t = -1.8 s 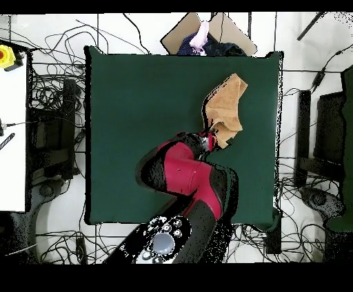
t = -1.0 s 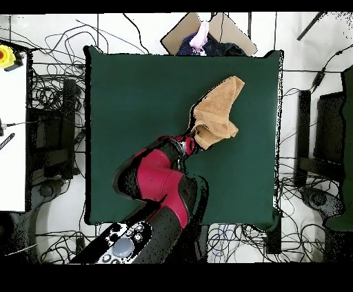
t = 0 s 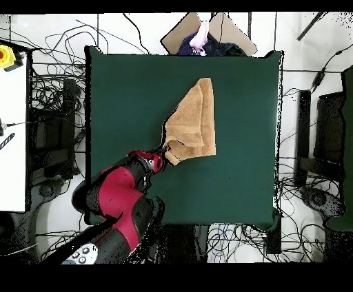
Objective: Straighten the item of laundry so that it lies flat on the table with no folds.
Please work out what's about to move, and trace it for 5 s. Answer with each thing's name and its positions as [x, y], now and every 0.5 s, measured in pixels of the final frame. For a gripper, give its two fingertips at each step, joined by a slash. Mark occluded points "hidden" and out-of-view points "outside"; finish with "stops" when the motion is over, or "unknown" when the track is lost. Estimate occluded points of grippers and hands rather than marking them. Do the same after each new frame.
tan towel: [193, 125] [189, 131] [184, 136] [179, 141] [177, 142] stops
gripper: [164, 147]/[164, 147] [158, 157]/[158, 157] [149, 165]/[149, 165] [142, 169]/[142, 169] [140, 167]/[147, 172] [149, 166]/[156, 172] [181, 153]/[189, 160] [206, 139]/[213, 147] [190, 126]/[197, 133] [174, 122]/[182, 129] [166, 124]/[174, 131]

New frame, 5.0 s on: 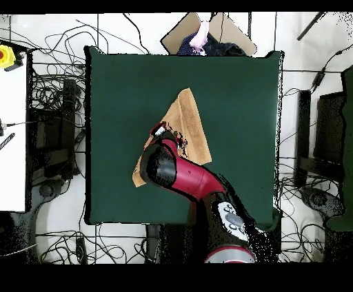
gripper: [167, 124]/[175, 130] [163, 129]/[172, 135] [170, 141]/[177, 147] [177, 155]/[184, 161] [179, 158]/[186, 164] [179, 158]/[186, 164] [182, 159]/[182, 159] [182, 159]/[182, 159] [181, 158]/[181, 158] [181, 151]/[181, 151] [179, 144]/[179, 144]

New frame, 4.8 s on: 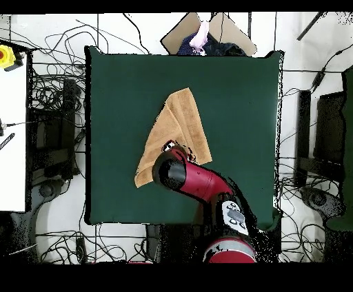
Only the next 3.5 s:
tan towel: [174, 140] [172, 139] [168, 138] [166, 138] [164, 137] stops
gripper: [181, 147]/[181, 147] [171, 138]/[171, 138] [150, 132]/[150, 132] [133, 132]/[133, 132] [123, 132]/[123, 132] [110, 131]/[118, 136] [106, 136]/[115, 141] [125, 135]/[133, 141]

